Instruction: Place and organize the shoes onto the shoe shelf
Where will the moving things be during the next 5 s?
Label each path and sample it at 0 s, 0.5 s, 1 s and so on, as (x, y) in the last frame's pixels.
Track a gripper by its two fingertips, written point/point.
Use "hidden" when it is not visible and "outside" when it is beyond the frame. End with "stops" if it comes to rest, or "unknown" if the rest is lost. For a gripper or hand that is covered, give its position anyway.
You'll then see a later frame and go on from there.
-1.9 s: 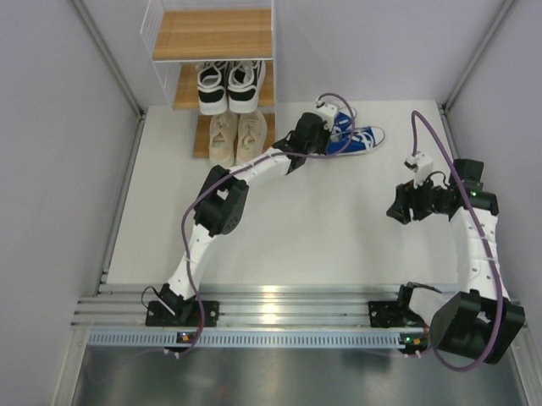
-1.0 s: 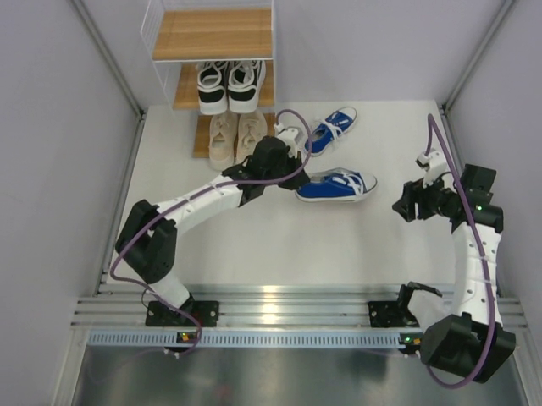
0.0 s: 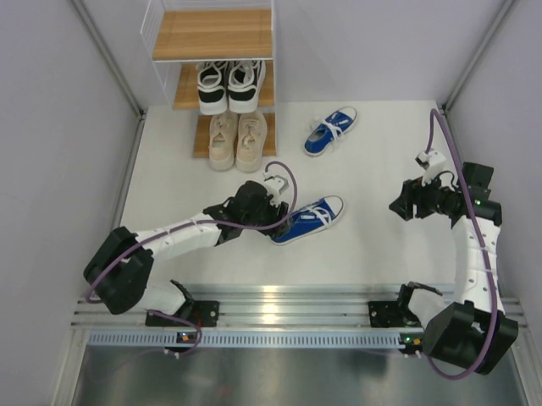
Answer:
blue canvas sneaker: (307, 220) (307, 220) (302, 209) (290, 180) (266, 119) (275, 138) (283, 182) (283, 212) (282, 219) (282, 219) (281, 208)
robot's left gripper: (277, 223)/(289, 230) (278, 225)/(282, 228) (278, 221)/(279, 222) (265, 189)/(266, 190) (238, 109)/(239, 109) (252, 120)/(253, 120) (268, 166)/(269, 166) (267, 209)/(268, 209) (263, 222)/(273, 224) (250, 222)/(262, 226) (255, 221)/(255, 221)

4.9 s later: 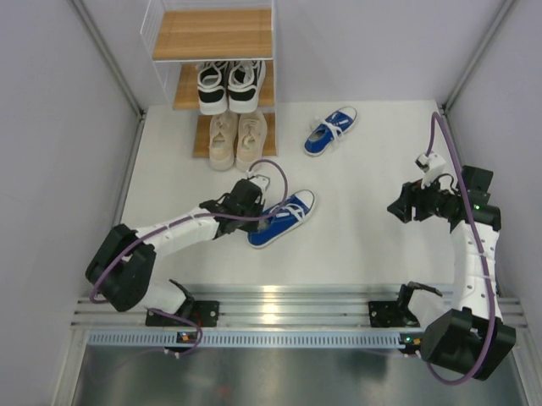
blue canvas sneaker: (282, 219) (273, 128) (234, 38) (203, 36) stops
blue canvas sneaker: (330, 131) (330, 131) (330, 131) (330, 131) (330, 131) (330, 131) (330, 131) (330, 131) (330, 133) (328, 160) (329, 203)
robot's left gripper: (256, 224)/(256, 224) (243, 145)/(244, 145) (200, 50)/(200, 50) (180, 57)/(181, 57) (170, 53)/(189, 40) (158, 45)/(185, 24) (135, 96)/(167, 77) (167, 183)/(189, 165) (184, 195)/(203, 177) (216, 212)/(234, 196) (258, 218)/(275, 207)
robot's right gripper: (389, 207)/(404, 201) (389, 207)/(404, 201) (388, 207)/(403, 200) (388, 206)/(403, 199) (388, 205)/(403, 199) (387, 206)/(401, 199) (358, 164)/(370, 157) (324, 135)/(345, 140) (322, 141)/(333, 145) (343, 165)/(343, 165) (349, 200)/(349, 200)

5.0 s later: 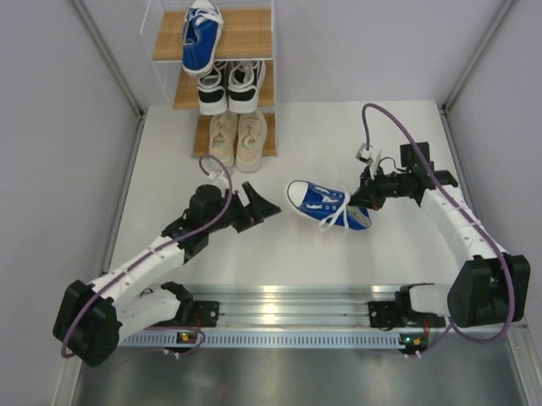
blue canvas sneaker: (202, 37) (202, 37) (202, 37) (202, 37) (202, 37) (202, 37) (200, 37) (202, 36) (208, 34) (219, 32) (219, 31)
blue canvas sneaker: (328, 206) (324, 191) (320, 177) (309, 165) (262, 145) (214, 59) (165, 11) (156, 8) (177, 11) (191, 10) (181, 10)
robot's left gripper: (263, 219)/(280, 209) (298, 225)/(317, 221) (316, 209)/(332, 202) (320, 202)/(322, 201) (259, 186)/(265, 186) (188, 96)/(199, 97) (141, 37)/(152, 37) (147, 36)/(157, 35) (170, 39)/(178, 37) (188, 34)/(195, 32) (171, 33)/(179, 30)
robot's right gripper: (348, 202)/(348, 201) (338, 193)/(339, 193) (336, 185)/(336, 185) (333, 183)/(335, 182) (342, 177)/(355, 160) (345, 183)/(358, 167) (351, 186)/(365, 170) (358, 186)/(373, 172) (363, 183)/(378, 171) stops

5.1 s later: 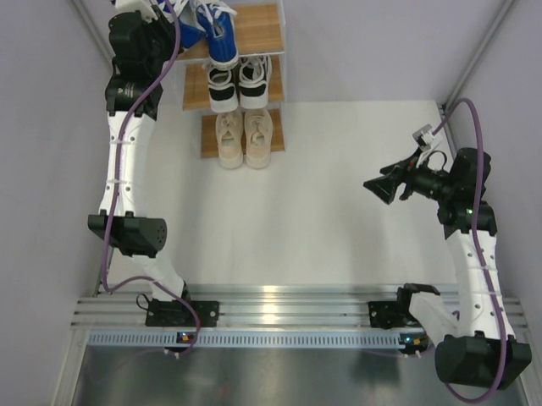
blue canvas sneaker: (219, 31) (219, 31) (223, 29) (233, 27) (239, 26) stops
blue canvas sneaker: (180, 10) (176, 6) (183, 5) (195, 4) (192, 6) (178, 8) (190, 28) (193, 33) stops
robot's left gripper: (168, 32)/(176, 29) (166, 24)/(174, 21) (173, 21)/(180, 17) (190, 18)/(196, 14) (183, 20)/(190, 15) (170, 22)/(175, 16) (197, 56)/(199, 49) (194, 61)/(196, 47) (177, 67)/(179, 43) (172, 53)/(173, 50) (227, 68)/(227, 68)

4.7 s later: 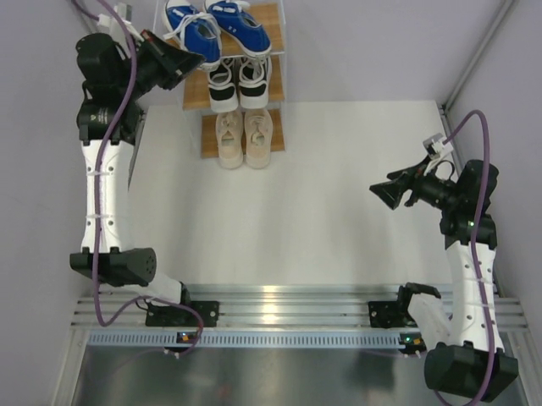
blue canvas sneaker: (239, 26) (238, 26) (237, 26) (236, 26) (236, 26) (236, 26) (235, 23) (218, 21) (217, 26) stops
blue canvas sneaker: (193, 34) (191, 31) (182, 30) stops
robot's left gripper: (202, 57)/(202, 57) (221, 73)/(221, 73) (185, 70)/(186, 70) (181, 71)/(194, 61) (248, 47)/(274, 44) (241, 39)/(266, 33) (246, 34)/(248, 34) (190, 28)/(192, 27) (193, 33)/(195, 33) (199, 43)/(201, 43) (196, 39)/(201, 38)

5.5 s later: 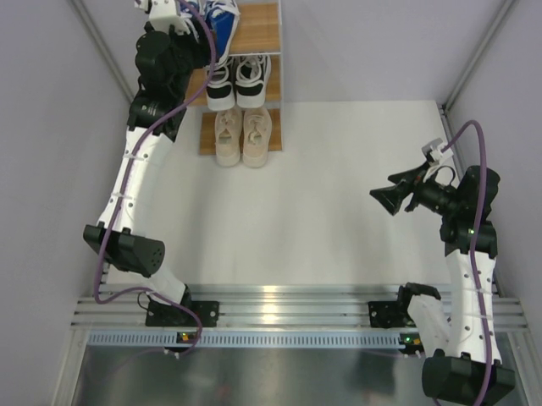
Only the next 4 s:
robot's left gripper: (184, 36)/(212, 32) (155, 25)/(183, 14) (207, 61)/(207, 61) (237, 78)/(237, 78) (214, 67)/(217, 67) (212, 72)/(235, 72) (132, 128)/(169, 118) (156, 199)/(184, 184) (164, 207)/(190, 192)
robot's right gripper: (372, 190)/(389, 177) (373, 193)/(391, 179) (374, 195)/(392, 180) (376, 194)/(395, 180) (379, 193)/(399, 179) (381, 193)/(400, 179) (390, 182)/(420, 167) (408, 174)/(443, 169) (435, 172)/(472, 183)

